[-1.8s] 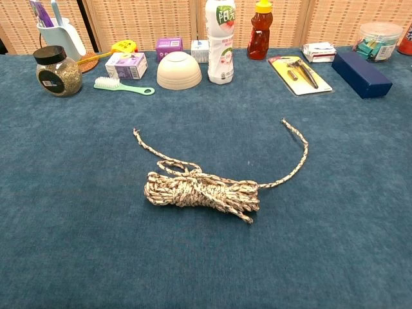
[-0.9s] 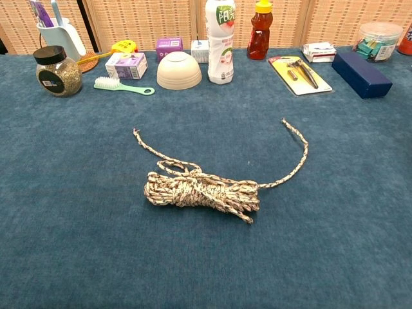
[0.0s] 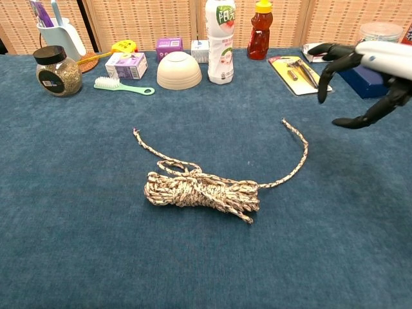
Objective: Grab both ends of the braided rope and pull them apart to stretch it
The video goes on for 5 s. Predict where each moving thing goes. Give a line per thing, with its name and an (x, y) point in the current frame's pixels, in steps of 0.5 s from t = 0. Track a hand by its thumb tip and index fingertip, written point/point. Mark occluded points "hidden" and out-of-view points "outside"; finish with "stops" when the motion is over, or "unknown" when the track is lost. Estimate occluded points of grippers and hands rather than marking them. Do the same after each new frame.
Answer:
right robot hand: (333, 122)/(321, 102) (304, 142)/(293, 127) (290, 158)/(280, 147) (296, 167)/(286, 157) (297, 173)/(288, 163) (298, 174)/(290, 166) (297, 174)/(293, 169) (295, 174)/(292, 171) (293, 174)/(291, 172) (293, 174)/(291, 171) (293, 170)/(290, 167)

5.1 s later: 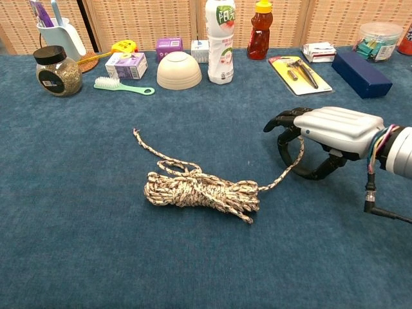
braided rope bundle: (206, 187) (207, 186) (207, 186) (207, 185) (208, 185) (209, 182) (211, 179) (212, 178) stops
left robot hand: outside outside outside (66, 101)/(81, 95) (108, 121)/(120, 115) (131, 137)/(141, 131) (143, 145)/(150, 139) (150, 149)/(156, 144) (154, 149)/(157, 146) stops
right robot hand: (293, 169)/(290, 166) (299, 152)/(297, 149) (307, 147)/(305, 145) (313, 145)/(310, 142) (315, 147)/(313, 144) (320, 148)/(317, 146) (322, 149)/(320, 146) (324, 149)/(322, 146) (325, 148)/(323, 146) stops

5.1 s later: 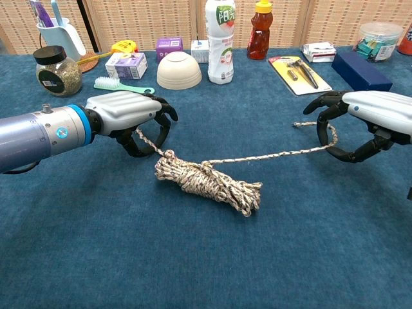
braided rope bundle: (214, 176) (214, 176) (215, 172) (227, 160) (251, 139) (261, 129) (254, 123) (248, 121) (249, 127) stops
left robot hand: (155, 149)/(157, 146) (154, 146)/(156, 145) (143, 129)/(145, 127) (109, 94)/(112, 91) (63, 61)/(66, 57) (29, 43)/(31, 39) (7, 30)/(10, 26) (32, 36)/(36, 23) (54, 69)/(64, 12) (17, 71)/(31, 0) outside
right robot hand: (327, 147)/(325, 145) (327, 147)/(325, 145) (333, 136)/(331, 134) (361, 105)/(358, 102) (398, 73)/(397, 70) outside outside outside outside outside outside

